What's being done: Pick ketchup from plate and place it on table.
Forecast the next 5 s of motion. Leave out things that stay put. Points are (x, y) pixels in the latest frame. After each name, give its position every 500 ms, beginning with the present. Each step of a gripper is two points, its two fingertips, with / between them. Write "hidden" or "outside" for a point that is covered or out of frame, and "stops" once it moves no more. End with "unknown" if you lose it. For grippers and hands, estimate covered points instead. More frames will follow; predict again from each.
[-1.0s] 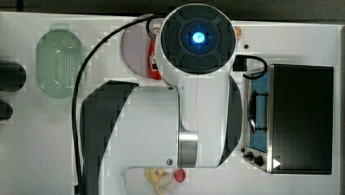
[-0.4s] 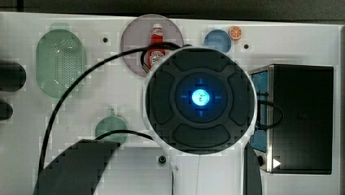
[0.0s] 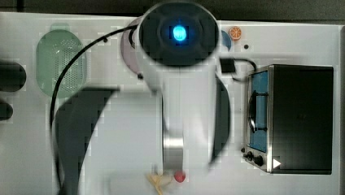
red ketchup bottle: hidden hidden hidden hidden (153, 50) (154, 47) (154, 43) (184, 57) (197, 90) (190, 100) (184, 107)
gripper: (186, 100)/(157, 77) (175, 89)/(150, 80) (174, 72)/(151, 68) (173, 61)/(151, 60) (164, 62)/(150, 61) (166, 61)/(151, 60) (174, 58)/(155, 57) (199, 75)/(175, 68) (207, 112)/(188, 104) (197, 117)/(180, 111) (197, 119)/(175, 111)

